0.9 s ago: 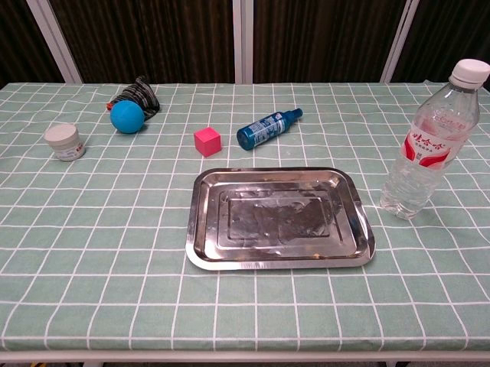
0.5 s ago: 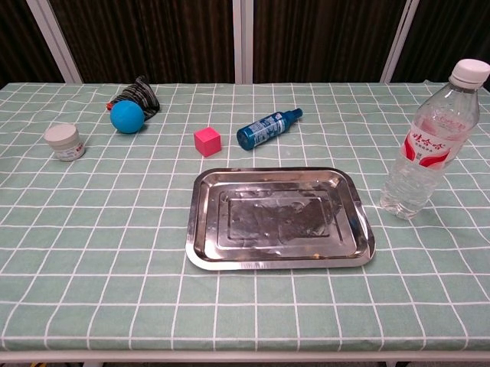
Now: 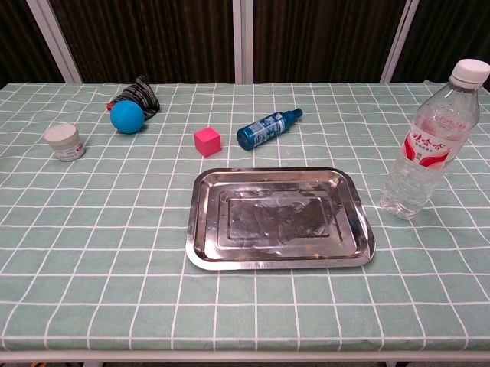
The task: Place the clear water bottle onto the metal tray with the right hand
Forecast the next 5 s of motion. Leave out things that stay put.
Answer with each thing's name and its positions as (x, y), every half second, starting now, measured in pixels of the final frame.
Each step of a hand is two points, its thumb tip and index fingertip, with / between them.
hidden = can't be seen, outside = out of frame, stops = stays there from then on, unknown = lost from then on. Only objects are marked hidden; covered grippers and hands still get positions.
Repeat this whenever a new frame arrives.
clear water bottle with red label: (431, 145) (431, 145) (430, 145) (430, 141) (445, 78) (486, 41) (476, 0) (485, 92) hidden hidden (458, 88)
right robot hand: outside (464, 160)/(462, 93) (428, 160)/(426, 97) (399, 151)/(406, 109) (416, 74)/(430, 58) (462, 35)/(476, 14) outside (453, 89)/(469, 70) outside outside outside

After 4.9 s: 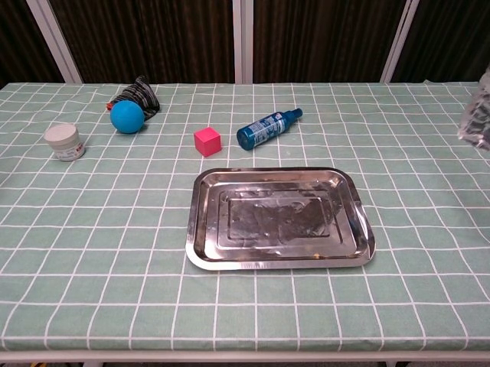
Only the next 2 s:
clear water bottle with red label: (488, 84) (335, 104) (315, 140) (316, 154) (318, 155)
right robot hand: outside (300, 111)/(312, 86) (282, 154)/(293, 116) (314, 177)/(297, 109) (454, 186)/(403, 98)

